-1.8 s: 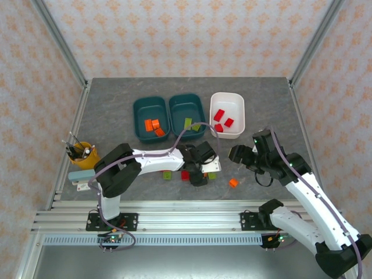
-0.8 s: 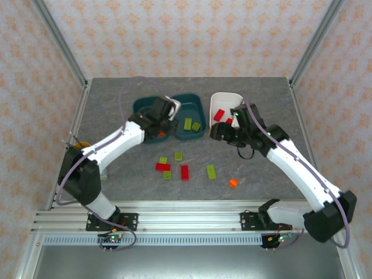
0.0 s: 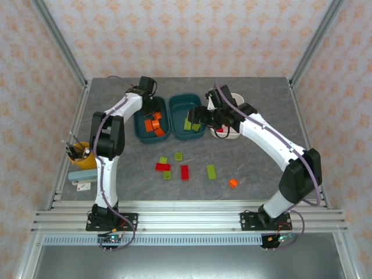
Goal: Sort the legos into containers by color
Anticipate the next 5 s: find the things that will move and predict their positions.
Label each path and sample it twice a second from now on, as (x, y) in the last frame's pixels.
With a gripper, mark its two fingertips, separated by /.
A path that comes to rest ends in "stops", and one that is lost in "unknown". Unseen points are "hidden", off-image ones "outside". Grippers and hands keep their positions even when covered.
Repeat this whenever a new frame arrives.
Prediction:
long green brick: (211, 171) (211, 171) (211, 171) (211, 171) (211, 171) (212, 171) (192, 136) (181, 125) (178, 124) stops
robot's left gripper: (153, 113)/(158, 110) (152, 117)/(162, 112) (145, 110)/(162, 102) (150, 153)/(171, 150) (154, 168)/(174, 165) (155, 168)/(175, 165) (151, 150)/(170, 142) (145, 139)/(162, 128) (162, 140)/(180, 134) (206, 162)/(222, 170) (225, 178)/(239, 190)
robot's right gripper: (190, 118)/(204, 122) (190, 119)/(204, 122) (192, 130)/(204, 131) (210, 171)/(223, 170) (208, 173)/(220, 172) (210, 172)/(216, 171) (188, 132)/(194, 132) (177, 122)/(185, 123) (184, 120)/(194, 121) (230, 131)/(244, 136) (258, 134)/(273, 143)

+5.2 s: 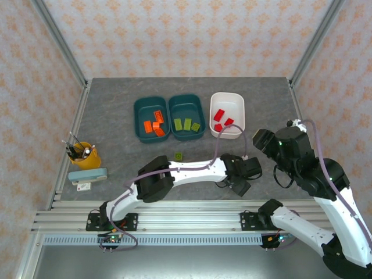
long red brick: hidden hidden (185, 173) (185, 173) (185, 173) (185, 173) (185, 173) (185, 173) (185, 173) (186, 172) (202, 153)
robot's left gripper: (228, 177)/(241, 188) (230, 181)/(236, 187) (213, 162)/(219, 165) (157, 122)/(163, 121) (144, 115)/(150, 113) (139, 115)/(151, 112) (136, 124)/(153, 119) (136, 164)/(153, 160) (137, 170)/(154, 166) (138, 171)/(155, 166) (147, 161)/(164, 155)
robot's right gripper: (259, 134)/(274, 143) (258, 134)/(273, 143) (241, 129)/(257, 136) (191, 117)/(204, 123) (174, 109)/(185, 115) (175, 117)/(187, 121) (180, 148)/(193, 147) (177, 163)/(190, 161) (180, 174)/(193, 172) (183, 175)/(190, 174) (195, 154)/(201, 153)

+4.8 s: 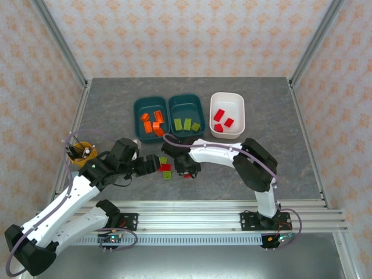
long red brick: (187, 171) (223, 125) (228, 117) (230, 112) (230, 112) (230, 112) (230, 112) (230, 112) hidden hidden hidden
small green brick: hidden (178, 156) (178, 156) (178, 156) (178, 156) (178, 156) hidden hidden hidden (192, 115) (192, 114)
robot's left gripper: (140, 169)/(158, 164) (163, 141)/(181, 136) (174, 128)/(191, 122) (166, 134)/(183, 129) (171, 151)/(184, 151) (172, 155)/(184, 155) (175, 157)/(181, 157) (178, 139)/(184, 139) (186, 112)/(191, 110) (184, 115)/(196, 112) (162, 112)/(177, 107)
robot's right gripper: (185, 171)/(191, 171) (222, 124)/(228, 124) (231, 109)/(236, 110) (224, 106)/(234, 108) (211, 138)/(222, 141) (212, 144)/(222, 148) (212, 144)/(222, 148) (211, 138)/(221, 142) (205, 114)/(214, 120) (204, 113)/(213, 119) (197, 127)/(209, 129)

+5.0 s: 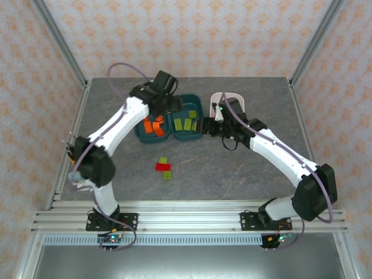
small green brick: (163, 160) (163, 160) (163, 160) (163, 160) hidden hidden hidden hidden (181, 112) hidden (181, 113)
robot's left gripper: (162, 112)/(178, 107) (121, 155)/(137, 147) (114, 168)/(130, 159) (114, 169)/(130, 160) (115, 170)/(130, 161) (116, 171)/(131, 162) (121, 170)/(136, 161) (136, 149)/(152, 141) (142, 141)/(158, 134) (132, 143)/(149, 136) (111, 162)/(127, 153)
robot's right gripper: (198, 127)/(209, 128) (171, 162)/(183, 156) (158, 158)/(170, 154) (158, 160)/(171, 160) (158, 160)/(171, 161) (161, 160)/(169, 161) (167, 155)/(172, 155) (181, 111)/(186, 112) (177, 109)/(185, 111) (174, 116)/(185, 116) (156, 172)/(170, 157)

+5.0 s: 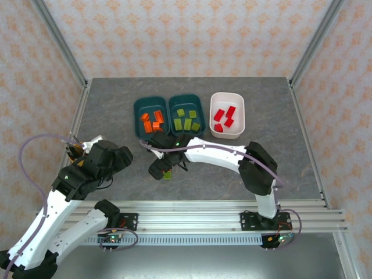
long red brick: (163, 167) (163, 167) (170, 161) (180, 153) (222, 120) (224, 105) (223, 103) (220, 105) stops
robot's left gripper: (111, 162)/(127, 153) (111, 164)/(127, 154) (112, 164)/(128, 155) (123, 160)/(138, 151) (152, 148)/(169, 144) (166, 135)/(183, 133) (181, 119)/(198, 117) (181, 121)/(199, 119) (157, 158)/(175, 157) (160, 172)/(174, 172) (164, 176)/(171, 177)
robot's right gripper: (156, 172)/(170, 157) (156, 171)/(166, 158) (162, 166)/(167, 161) (175, 150)/(180, 146) (222, 110)/(227, 112) (225, 100)/(228, 104) (224, 99)/(226, 103) (221, 97)/(226, 107) (199, 115)/(211, 120) (206, 159)/(218, 161) (205, 159)/(217, 161)

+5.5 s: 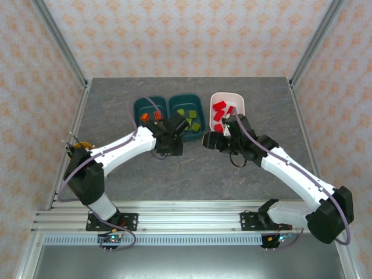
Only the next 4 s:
robot's left gripper: (171, 152)/(177, 152) (182, 114)/(188, 113) (186, 105)/(193, 103) (179, 105)/(194, 100) (145, 110)/(166, 104) (105, 150)/(129, 148) (99, 145)/(121, 142) (103, 137)/(123, 132) (107, 130)/(127, 126)
robot's right gripper: (205, 141)/(218, 144) (203, 110)/(216, 117) (206, 98)/(219, 107) (207, 102)/(221, 109) (239, 114)/(261, 122) (252, 139)/(274, 145) (251, 133)/(273, 138) (248, 128)/(268, 132) (250, 124)/(270, 128)

